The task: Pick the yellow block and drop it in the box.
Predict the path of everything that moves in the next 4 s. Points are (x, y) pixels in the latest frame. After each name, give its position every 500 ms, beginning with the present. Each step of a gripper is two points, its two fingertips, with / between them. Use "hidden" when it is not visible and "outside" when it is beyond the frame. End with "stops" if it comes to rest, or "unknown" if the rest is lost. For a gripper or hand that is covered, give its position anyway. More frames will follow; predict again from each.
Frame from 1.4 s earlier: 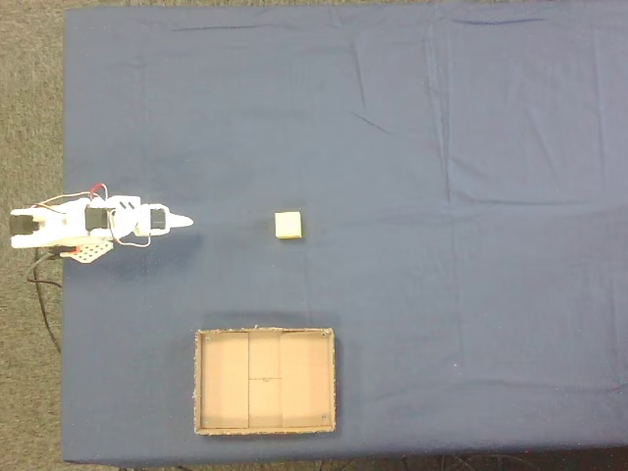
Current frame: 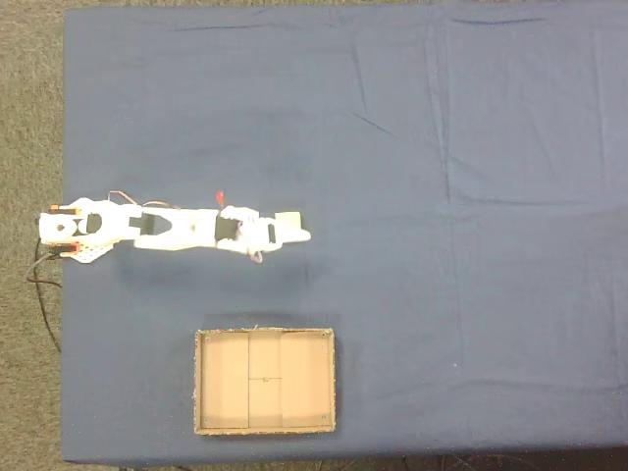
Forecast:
yellow block: (287, 225) (287, 225) (289, 226) (268, 273) (266, 351) (266, 386) stops
gripper: (273, 243)/(304, 235) (274, 228)/(303, 218) (278, 231)/(295, 225) (265, 280)/(280, 276) (252, 384)/(268, 387) (250, 364)/(277, 372) (174, 220)/(174, 220) (195, 221)/(195, 221) (191, 228)/(192, 227)

